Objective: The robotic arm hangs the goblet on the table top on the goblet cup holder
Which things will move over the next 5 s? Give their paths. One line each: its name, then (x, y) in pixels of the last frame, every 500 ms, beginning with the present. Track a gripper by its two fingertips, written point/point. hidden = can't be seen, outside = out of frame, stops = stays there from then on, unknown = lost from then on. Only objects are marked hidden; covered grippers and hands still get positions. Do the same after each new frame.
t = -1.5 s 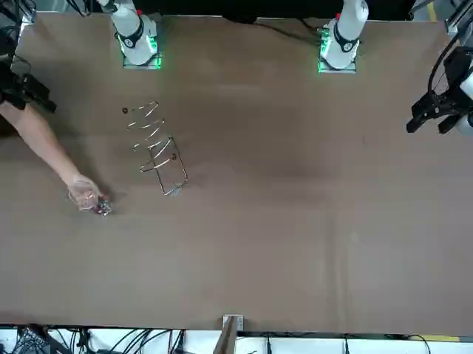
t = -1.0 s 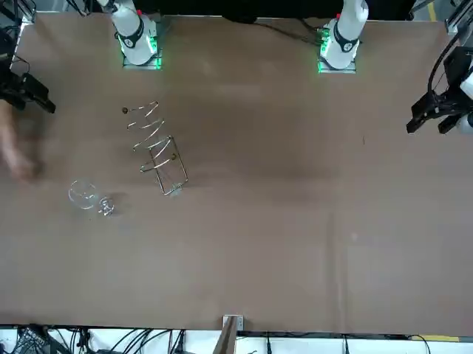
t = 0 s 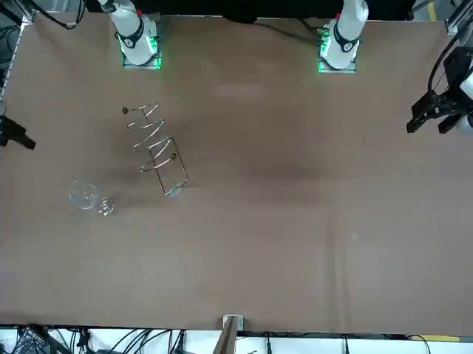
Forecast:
left gripper: (34, 147)/(4, 145) (32, 163)/(6, 167) (31, 178)/(9, 190) (39, 186)/(20, 205) (51, 187)/(37, 209) (66, 186)/(56, 211) (79, 187)/(70, 211) (89, 189)/(80, 212) (97, 191)/(89, 215) (102, 193)/(95, 215) (104, 196)/(98, 214)

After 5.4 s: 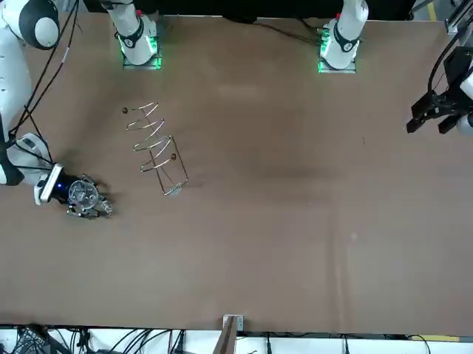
clear glass goblet: (90, 198) (89, 200) (83, 210) (68, 219) (62, 219) (70, 207) (78, 192) (97, 180) (116, 172) (130, 165) (136, 161)
left gripper: (105, 198)/(100, 213) (104, 204)/(102, 209) (99, 206)/(98, 211) (84, 209)/(83, 214) (77, 204)/(75, 209) (81, 191)/(80, 194) (86, 180)/(86, 178) (105, 174)/(104, 169) (124, 170)/(123, 165) (137, 167)/(135, 162) (142, 164)/(140, 159)

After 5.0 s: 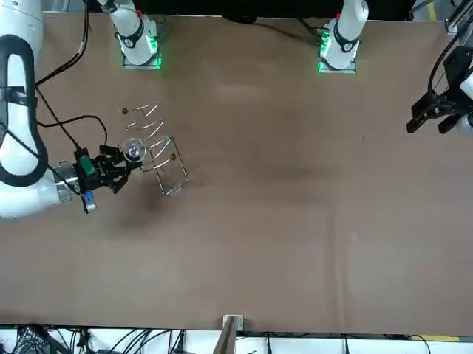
clear glass goblet: (136, 161) (138, 159) (143, 153) (150, 153) (158, 153) (159, 155) (157, 157) stops
left gripper: (142, 164)/(140, 159) (143, 161)/(140, 156) (146, 156)/(144, 150) (150, 156)/(145, 147) (153, 156)/(147, 144) (135, 158)/(130, 148) (110, 161)/(107, 154) (85, 164)/(85, 161) (65, 153)/(56, 155) (55, 125)/(23, 121) (61, 93)/(29, 91)

